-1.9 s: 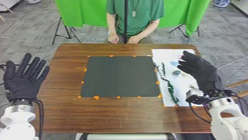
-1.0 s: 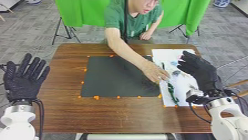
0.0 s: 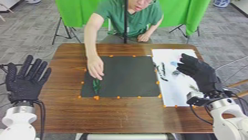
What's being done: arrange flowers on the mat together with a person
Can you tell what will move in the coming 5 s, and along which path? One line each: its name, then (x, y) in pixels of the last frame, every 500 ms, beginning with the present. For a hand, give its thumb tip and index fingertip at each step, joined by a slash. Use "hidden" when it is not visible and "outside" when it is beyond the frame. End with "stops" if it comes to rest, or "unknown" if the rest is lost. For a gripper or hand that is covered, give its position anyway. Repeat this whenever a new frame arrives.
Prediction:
branched olive sprig with buds: (201, 91) (201, 91) (201, 91) (201, 91) (201, 91) (201, 91) (199, 93) (176, 87) (148, 78) (121, 76) (113, 82)
left robot hand: (11, 64)/(30, 56) (17, 63)/(33, 56) (18, 64)/(34, 56) (20, 64)/(36, 57) (22, 65)/(37, 58) (23, 66)/(38, 59) (24, 66)/(40, 60) (27, 67)/(42, 60) (30, 67)/(45, 60) (39, 66)/(53, 60) (43, 65)/(57, 59)
right robot hand: (181, 60)/(183, 55) (186, 61)/(186, 56) (191, 70)/(197, 61) (198, 77)/(210, 67) (204, 82)/(217, 77) (203, 92)/(214, 87) (204, 95)/(210, 90) (182, 87)/(186, 83) (153, 78)/(157, 73) (128, 76)/(132, 72) (118, 81)/(122, 77)
human hand on the left: (103, 75)/(101, 79) (102, 79)/(97, 84) (113, 49)/(110, 52) (119, 32)/(117, 34) stops

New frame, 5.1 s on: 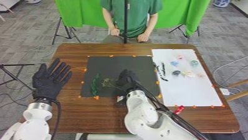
dark green forked sprig: (161, 72) (161, 72) (161, 72) (161, 72) (161, 72) (161, 72) (161, 72) (157, 73) (149, 76) (140, 80) (139, 82)
left robot hand: (44, 65)/(58, 59) (42, 65)/(56, 60) (38, 67)/(52, 61) (38, 68)/(52, 62) (38, 69)/(52, 63) (33, 69)/(48, 62) (28, 67)/(43, 60) (24, 66)/(41, 59) (22, 65)/(37, 58) (19, 65)/(34, 58) (19, 65)/(34, 59)
right robot hand: (117, 83)/(120, 79) (113, 84)/(118, 79) (121, 86)/(127, 81) (123, 93)/(126, 86) (123, 94)/(126, 87) (142, 75)/(145, 69) (172, 51)/(172, 44) (188, 43)/(191, 37) (186, 45)/(190, 39) (184, 47)/(188, 41) (185, 49)/(188, 41)
human hand on the left: (119, 32)/(117, 35) (119, 32)/(117, 35) (119, 32)/(117, 35) (119, 32)/(117, 35) (119, 32)/(117, 35) (119, 32)/(117, 35) (115, 33)/(112, 36) (114, 42)/(112, 46) (128, 61)/(126, 64) (142, 80)/(140, 83) (133, 62)/(132, 65)

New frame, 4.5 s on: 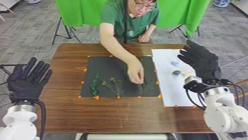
dark green forked sprig: (140, 80) (139, 82) (137, 83) (136, 85) (136, 85) (136, 85) (136, 85) (136, 85) (136, 85) hidden hidden
left robot hand: (19, 65)/(34, 58) (19, 65)/(34, 59) (19, 66)/(35, 59) (20, 65)/(35, 59) (20, 65)/(36, 58) (20, 66)/(36, 59) (19, 66)/(35, 59) (20, 65)/(36, 58) (20, 66)/(36, 59) (28, 67)/(43, 61) (35, 69)/(51, 63)
right robot hand: (184, 47)/(188, 41) (185, 49)/(188, 41) (186, 50)/(189, 41) (186, 53)/(188, 43) (182, 63)/(185, 49) (179, 70)/(178, 58) (176, 73)/(175, 65) (173, 77)/(170, 72) (166, 75)/(163, 70) (122, 74)/(119, 69) (79, 73)/(75, 68)
human hand on the left: (142, 80)/(140, 83) (133, 62)/(132, 65) (125, 44)/(123, 47) (118, 30)/(116, 33) stops

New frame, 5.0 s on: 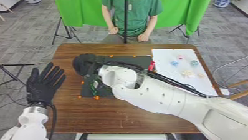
white flower with yellow centre: (188, 74) (188, 74) (188, 74) (188, 74) (188, 74) (188, 74) hidden hidden (188, 74) (187, 74) (165, 72)
left robot hand: (35, 69)/(51, 63) (36, 67)/(51, 62) (37, 66)/(52, 60) (37, 65)/(53, 60) (36, 66)/(51, 61) (31, 69)/(47, 62) (25, 69)/(41, 62) (18, 66)/(35, 59) (16, 64)/(33, 56) (22, 63)/(37, 56) (23, 62)/(37, 55)
right robot hand: (79, 73)/(75, 68) (81, 76)/(77, 70) (84, 78)/(80, 72) (85, 80)/(81, 72) (85, 79)/(80, 70) (99, 65)/(93, 55) (135, 51)/(132, 40) (172, 58)/(172, 51) (195, 63)/(198, 59) (199, 67)/(201, 63) (197, 69)/(200, 64)
human hand on the left: (118, 30)/(116, 33) (118, 30)/(116, 33) (118, 30)/(116, 33) (118, 30)/(116, 33) (118, 30)/(116, 33) (118, 30)/(116, 33) (113, 30)/(111, 33) (100, 30)/(97, 34) (113, 40)/(111, 43) (164, 65)/(165, 64) (163, 72)/(163, 72)

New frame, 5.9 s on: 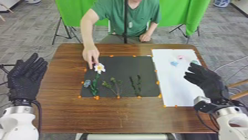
small peach flower: hidden hidden (201, 75) (201, 75) (201, 76) (185, 75) (158, 74) (131, 72) (111, 74) (106, 78) (108, 81)
left robot hand: (20, 61)/(36, 54) (17, 60)/(35, 54) (16, 60)/(36, 55) (19, 61)/(37, 56) (22, 63)/(39, 57) (25, 64)/(41, 58) (28, 64)/(44, 59) (32, 65)/(47, 59) (35, 65)/(50, 59) (37, 65)/(52, 59) (37, 65)/(52, 59)
right robot hand: (189, 68)/(191, 64) (193, 68)/(192, 59) (193, 71)/(194, 59) (197, 75)/(202, 64) (201, 79)/(204, 71) (185, 80)/(186, 72) (159, 77)/(159, 71) (133, 75)/(132, 69) (114, 75)/(112, 70) (108, 79)/(106, 74) (109, 80)/(106, 72)
human hand on the left: (97, 63)/(91, 68) (110, 43)/(106, 46) (117, 31)/(115, 34) stops

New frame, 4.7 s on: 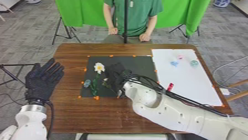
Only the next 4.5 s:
light blue flower: (174, 63) (174, 63) (174, 63) (174, 63) (174, 63) (174, 63) (171, 63) (119, 76) (117, 79) (117, 79)
left robot hand: (38, 65)/(53, 59) (37, 65)/(52, 59) (33, 65)/(48, 59) (29, 65)/(45, 58) (20, 63)/(37, 57) (16, 65)/(34, 57) (26, 62)/(41, 57) (28, 63)/(38, 56) (26, 62)/(38, 56) (22, 62)/(35, 57)
right robot hand: (108, 81)/(106, 75) (109, 79)/(106, 70) (118, 58)/(115, 42) (161, 40)/(162, 34) (183, 52)/(186, 46) (192, 54)/(196, 48) (186, 58)/(189, 52) (181, 55)/(183, 49) (180, 55)/(183, 49) (190, 56)/(191, 46)
human hand on the left: (117, 31)/(115, 34) (117, 31)/(115, 34) (118, 31)/(116, 34) (117, 30)/(115, 33) (96, 30)/(93, 34) (154, 63)/(158, 62) (169, 63)/(172, 61) (120, 74)/(117, 77) (116, 65)/(112, 66) (116, 38)/(113, 40)

